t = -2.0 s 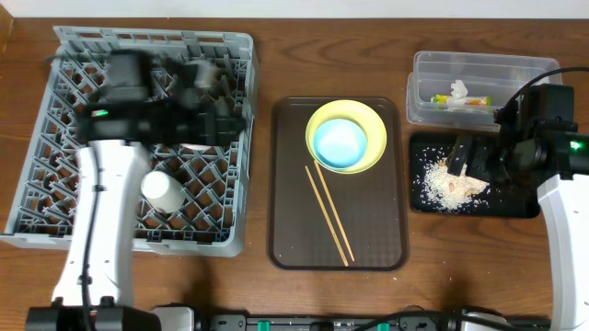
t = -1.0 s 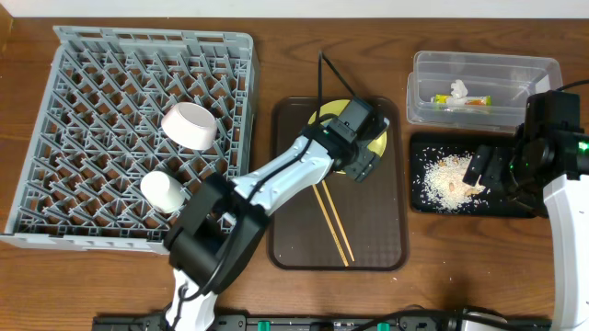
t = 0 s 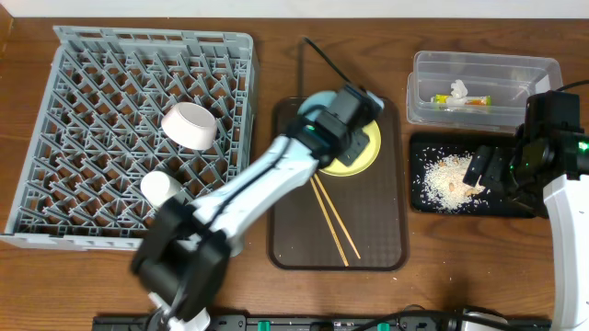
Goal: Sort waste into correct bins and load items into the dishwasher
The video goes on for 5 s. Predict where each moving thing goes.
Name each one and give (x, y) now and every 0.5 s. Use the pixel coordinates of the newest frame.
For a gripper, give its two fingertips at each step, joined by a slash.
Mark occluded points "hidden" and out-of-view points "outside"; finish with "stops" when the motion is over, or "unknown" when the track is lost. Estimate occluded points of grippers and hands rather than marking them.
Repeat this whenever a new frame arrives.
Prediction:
light blue bowl: (324, 117) (260, 81) (217, 60) (208, 68) (201, 77) stops
wooden chopstick: (327, 216) (327, 216) (327, 216) (327, 216) (327, 216) (327, 216) (327, 216) (327, 216) (327, 216) (327, 216) (315, 215)
robot's left gripper: (348, 131)/(350, 132) (276, 75)/(278, 76) (228, 57)/(228, 57) (221, 61)/(221, 60) (182, 69)/(181, 56) (158, 72)/(157, 54) (150, 92)/(167, 65) (230, 145)/(272, 134) (294, 192)/(337, 194) (297, 217)/(334, 219) (300, 225)/(323, 225)

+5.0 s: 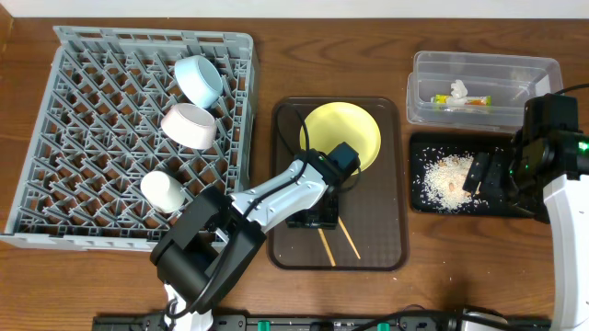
wooden chopstick: (315, 215) (307, 211) (287, 187) (266, 164) (228, 142) (228, 158) stops
wooden chopstick: (335, 211) (335, 211) (335, 211) (335, 211) (335, 211) (335, 211) (335, 211) (333, 212) (317, 212) (291, 184) (258, 160)
robot's left gripper: (300, 225)/(323, 225) (307, 218)/(310, 217) (295, 207)/(297, 207) (274, 174)/(276, 174) (220, 141)/(222, 142) (212, 146)/(234, 149) (277, 167)/(301, 165) (316, 204)/(338, 205) (313, 208)/(316, 208) (292, 188)/(294, 188) (234, 131)/(236, 131)

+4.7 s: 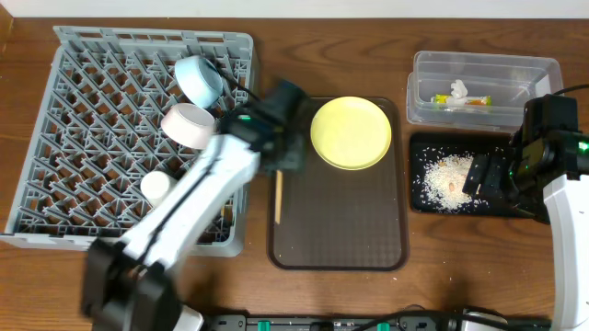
wooden chopstick: (280, 165) (244, 156) (229, 155) stops
yellow plate: (351, 133) (351, 133) (351, 133) (351, 133) (351, 133) (337, 155) (332, 156) (315, 146) (300, 134) (290, 121) (268, 106)
robot's left gripper: (278, 155)/(280, 155) (221, 129)/(223, 129) (212, 132)/(239, 133) (303, 109)/(331, 121) (344, 156)/(364, 175) (316, 192)/(331, 207) (332, 183)/(346, 198) (330, 182)/(332, 184) (311, 172)/(312, 173) (317, 150)/(318, 151) (298, 126)/(300, 127)

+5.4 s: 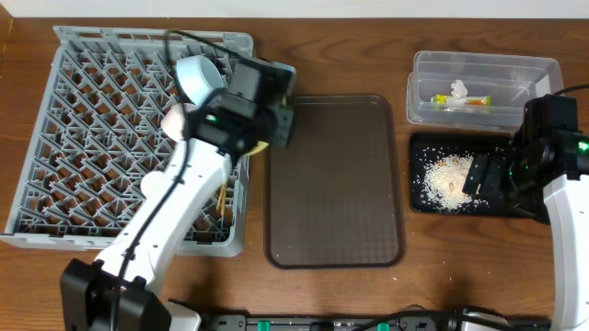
yellow plate: (241, 112) (286, 131) (324, 135) (329, 136) (329, 136) (329, 136) (315, 133) (299, 130) (293, 111) (269, 99) (240, 108)
robot's left gripper: (282, 116)/(283, 117) (262, 102)/(263, 102) (261, 129)/(263, 129) (264, 140)/(296, 142) (300, 110)/(332, 118) (341, 158)/(362, 179) (337, 159)/(340, 163) (323, 156)/(324, 157) (321, 138)/(322, 139) (299, 118)/(301, 119) (281, 102)/(282, 102)

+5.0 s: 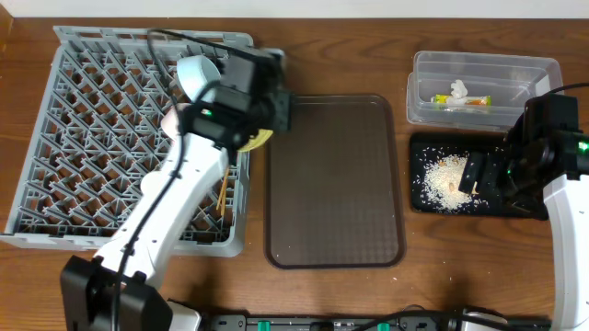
yellow plate: (240, 108) (234, 111) (216, 141) (205, 142) (205, 140) (206, 135) stops
robot's left gripper: (281, 102)/(282, 102) (240, 87)/(241, 86) (205, 103)/(207, 102) (174, 112)/(177, 111) (165, 112)/(179, 106) (216, 129)/(247, 128) (203, 178)/(244, 179) (175, 211)/(225, 216) (167, 218)/(219, 225) stops
robot's right gripper: (463, 185)/(513, 204) (463, 186)/(513, 205) (463, 186)/(513, 205) (463, 186)/(513, 205) (463, 185)/(513, 205) (444, 143)/(491, 154) (424, 152)/(472, 155) (441, 182)/(494, 185) (445, 224)/(498, 228) (446, 225)/(500, 229) (444, 201)/(498, 200)

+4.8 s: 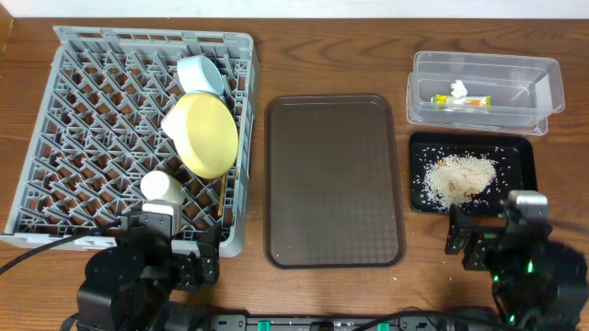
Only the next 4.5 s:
robot's left gripper: (167, 219)/(219, 225) (167, 219)/(219, 225) (167, 219)/(219, 225) (167, 219)/(219, 225) (167, 220)/(219, 227) (159, 210)/(208, 206) (164, 186)/(209, 183) stops
robot's right gripper: (452, 207)/(508, 210) (441, 185)/(494, 183) (428, 190)/(477, 188) stops

